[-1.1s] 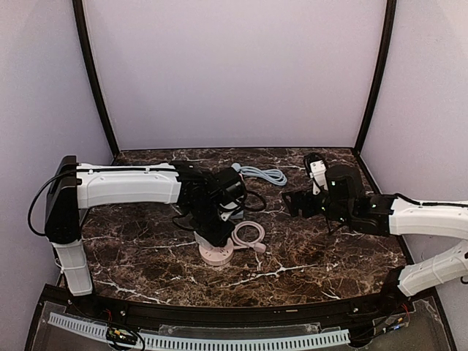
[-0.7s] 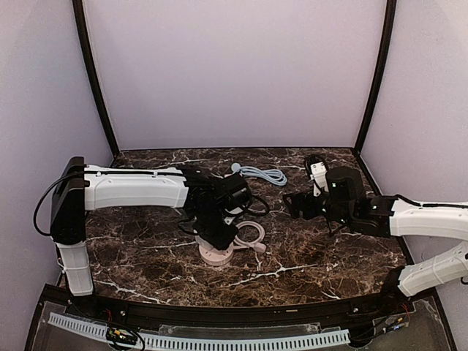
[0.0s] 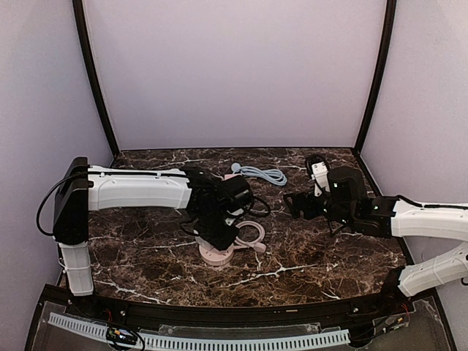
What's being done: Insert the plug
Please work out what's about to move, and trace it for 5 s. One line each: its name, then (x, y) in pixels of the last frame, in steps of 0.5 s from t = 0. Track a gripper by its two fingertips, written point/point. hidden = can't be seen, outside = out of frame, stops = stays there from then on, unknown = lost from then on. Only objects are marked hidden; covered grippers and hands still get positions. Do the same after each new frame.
robot's left gripper: (218, 243)/(226, 248) (218, 245)/(225, 249) (218, 245)/(225, 249) (218, 243)/(228, 250) (217, 226)/(230, 234) (180, 217)/(193, 224) (164, 213)/(178, 219) (164, 213)/(178, 220) (163, 212)/(177, 218) (165, 209)/(181, 217) (165, 204)/(190, 214)
robot's right gripper: (285, 196)/(311, 188) (284, 197)/(310, 189) (283, 200)/(308, 191) (282, 200)/(307, 191) (279, 198)/(298, 189) (246, 231)/(256, 223) (216, 245)/(223, 239) (214, 240)/(219, 236) (215, 241)/(220, 238) (215, 242)/(219, 239) (212, 249)/(215, 246)

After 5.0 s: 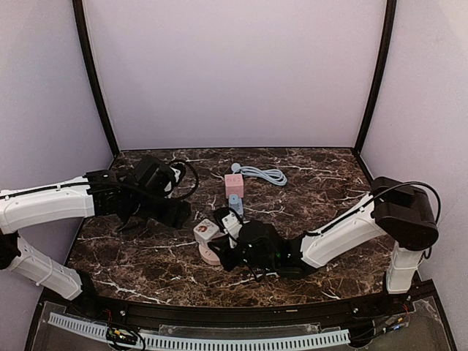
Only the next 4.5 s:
robot's left gripper: (166, 203)/(190, 214) (167, 203)/(191, 213) (167, 203)/(192, 213) (154, 187)/(182, 198) (119, 176)/(150, 181) (93, 186)/(123, 185) (89, 199)/(116, 195) (91, 192)/(117, 189) (94, 191)/(120, 188) (94, 190)/(120, 188)
robot's right gripper: (211, 249)/(215, 246) (213, 250)/(216, 248) (216, 251)/(221, 246) (212, 207)/(230, 193) (259, 156)/(285, 149) (294, 160)/(321, 156) (327, 180)/(354, 176) (347, 184)/(374, 183) (346, 182)/(371, 182) (345, 181)/(370, 181)

